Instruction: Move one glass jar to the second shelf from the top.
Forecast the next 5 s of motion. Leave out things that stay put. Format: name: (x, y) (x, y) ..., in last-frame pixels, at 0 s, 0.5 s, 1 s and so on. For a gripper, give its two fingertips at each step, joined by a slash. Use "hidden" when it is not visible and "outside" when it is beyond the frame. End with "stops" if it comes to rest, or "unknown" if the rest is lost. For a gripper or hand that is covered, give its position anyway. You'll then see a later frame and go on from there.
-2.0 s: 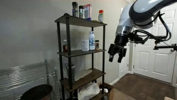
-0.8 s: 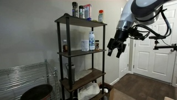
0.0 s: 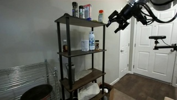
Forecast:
gripper: (115, 32)/(107, 27) (116, 21)/(108, 15) (116, 18)/(109, 12) (116, 17)/(109, 12) (112, 7)/outside (103, 4)/outside (95, 4)/outside outside outside (85, 1)/outside (78, 3)/outside

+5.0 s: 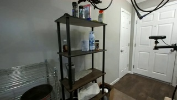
glass spice jar with black lid and blue label: (75, 10) (75, 10) (75, 10) (74, 10) (75, 10) (75, 10) (74, 10) (73, 9) (73, 9) (72, 9) (71, 6)
gripper: (78, 3)/outside (78, 5)/(70, 0) (78, 6)/(69, 2) (77, 8)/(68, 4) (78, 9)/(70, 5) (78, 9)/(70, 6) (77, 9)/(69, 5) (76, 9)/(68, 6) (76, 11)/(68, 8) (74, 11)/(69, 9) (74, 11)/(69, 9)

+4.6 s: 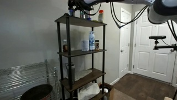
glass spice jar with black lid and blue label: (72, 9) (71, 5) (70, 3) (71, 5) (75, 10) (82, 16) (85, 22) (85, 28) (85, 31) stops
gripper: (74, 11)/(69, 9) (73, 10)/(68, 8) (73, 0)/outside (72, 3)/(67, 0) (78, 9)/(73, 7) (84, 15)/(80, 14) (87, 19)/(82, 18) (86, 25)/(82, 25) (86, 31)/(82, 30) stops

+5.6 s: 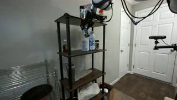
glass spice jar with black lid and blue label: (85, 32) (85, 32) (85, 34) (85, 37) (85, 38) (85, 39) (82, 40) (79, 41) (76, 44) (74, 44) (74, 45)
gripper: (87, 31)/(83, 30) (87, 31)/(83, 30) (86, 34)/(82, 33) (86, 36)/(82, 35) (86, 38)/(82, 37) (86, 38)/(82, 37) (84, 38)/(80, 37) (81, 40)/(77, 39) (78, 43)/(74, 42) (77, 43)/(72, 43) (76, 43)/(72, 42)

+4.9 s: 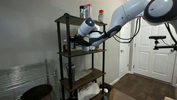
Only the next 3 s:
gripper: (76, 43)/(72, 42) (77, 44)/(73, 43) (77, 45)/(73, 45) (78, 45)/(72, 45) (79, 45)/(72, 44) (83, 46)/(75, 45) (88, 48)/(81, 48)

